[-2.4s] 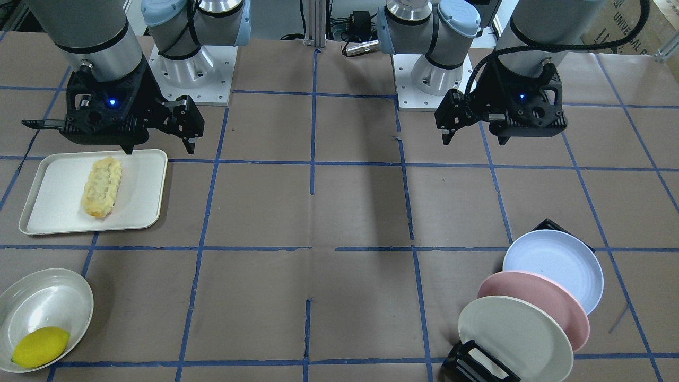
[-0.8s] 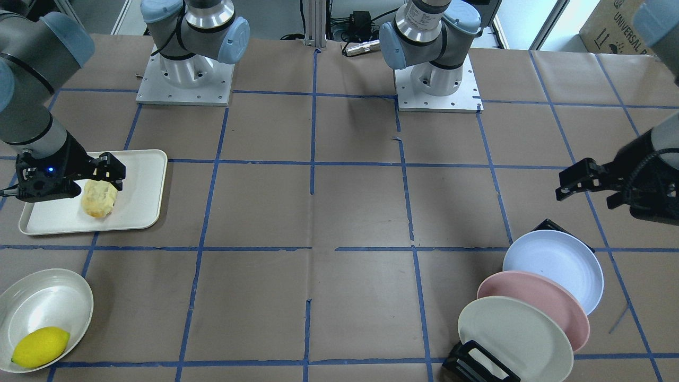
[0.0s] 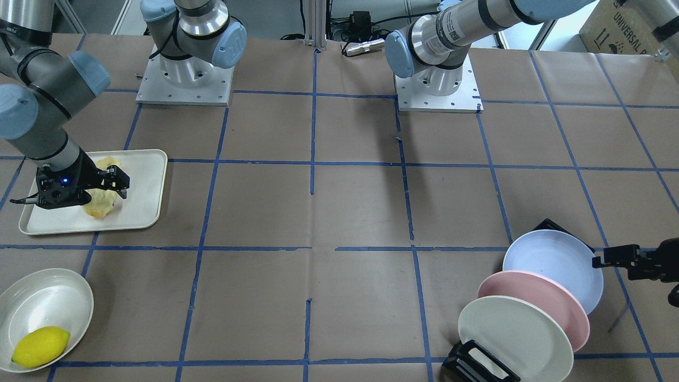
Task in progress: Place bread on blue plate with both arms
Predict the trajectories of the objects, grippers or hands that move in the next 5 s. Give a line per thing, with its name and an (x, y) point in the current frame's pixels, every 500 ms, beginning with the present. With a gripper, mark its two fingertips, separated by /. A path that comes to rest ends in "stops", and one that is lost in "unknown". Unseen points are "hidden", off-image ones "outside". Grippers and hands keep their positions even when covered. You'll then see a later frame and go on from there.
yellow bread: (102, 187) (104, 182) (106, 178) (108, 173) (114, 157) (131, 135) (139, 132) (147, 130) (162, 134) (197, 158) (232, 182)
blue plate: (553, 273) (553, 268) (553, 263) (553, 258) (514, 216) (454, 181) (401, 201) (349, 220) (307, 236) (306, 240) (305, 243)
robot's left gripper: (627, 273)/(594, 262) (607, 286)/(580, 277) (589, 283)/(585, 282) (597, 275)/(595, 275) (588, 226)/(587, 226) (507, 196)/(506, 195) (426, 220)/(425, 219) (374, 248)/(372, 247) (348, 253)/(346, 252) (357, 264)/(343, 258) (434, 243)/(393, 231)
robot's right gripper: (123, 196)/(84, 201) (120, 195)/(83, 200) (112, 197)/(96, 199) (104, 188)/(100, 188) (105, 177)/(100, 177) (125, 154)/(120, 154) (150, 144)/(145, 144) (148, 145)/(143, 145) (151, 146)/(146, 146) (160, 148)/(155, 148) (203, 174)/(199, 174)

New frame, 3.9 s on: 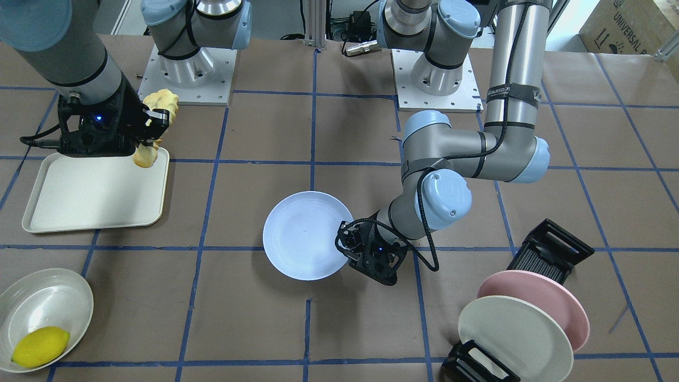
yellow bread: (154, 128) (189, 152) (224, 176) (259, 200) (278, 220) (297, 239) (312, 256) stops
robot's left gripper: (350, 253)/(348, 252) (349, 261)/(342, 258) (416, 254)/(378, 242) (479, 198)/(432, 189) (498, 160)/(446, 151) (506, 149)/(453, 142) (510, 142)/(457, 137) (511, 142)/(458, 137) (509, 143)/(457, 138) (511, 151)/(458, 146) (515, 148)/(462, 144)
robot's right gripper: (150, 146)/(145, 146) (156, 146)/(152, 146) (191, 165)/(186, 166) (250, 208)/(246, 209) (302, 249)/(295, 250) (311, 263)/(302, 264) (321, 267)/(287, 272) (312, 251)/(267, 257) (251, 217)/(197, 224) (187, 181)/(130, 185) (188, 169)/(132, 173)

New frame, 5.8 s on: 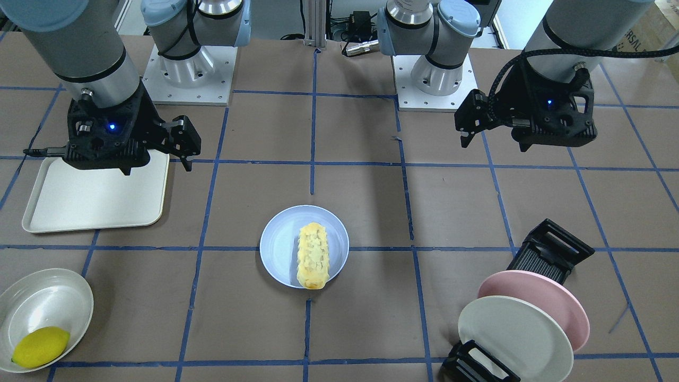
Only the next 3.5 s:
robot's left gripper: (518, 147)/(465, 144) (519, 147)/(466, 143) (519, 147)/(466, 143) (518, 147)/(465, 144) (517, 143)/(464, 139) (515, 139)/(462, 136) (512, 135)/(460, 135) (502, 135)/(450, 134)
robot's right gripper: (188, 167)/(132, 170) (188, 166)/(132, 169) (178, 144)/(121, 143) stops

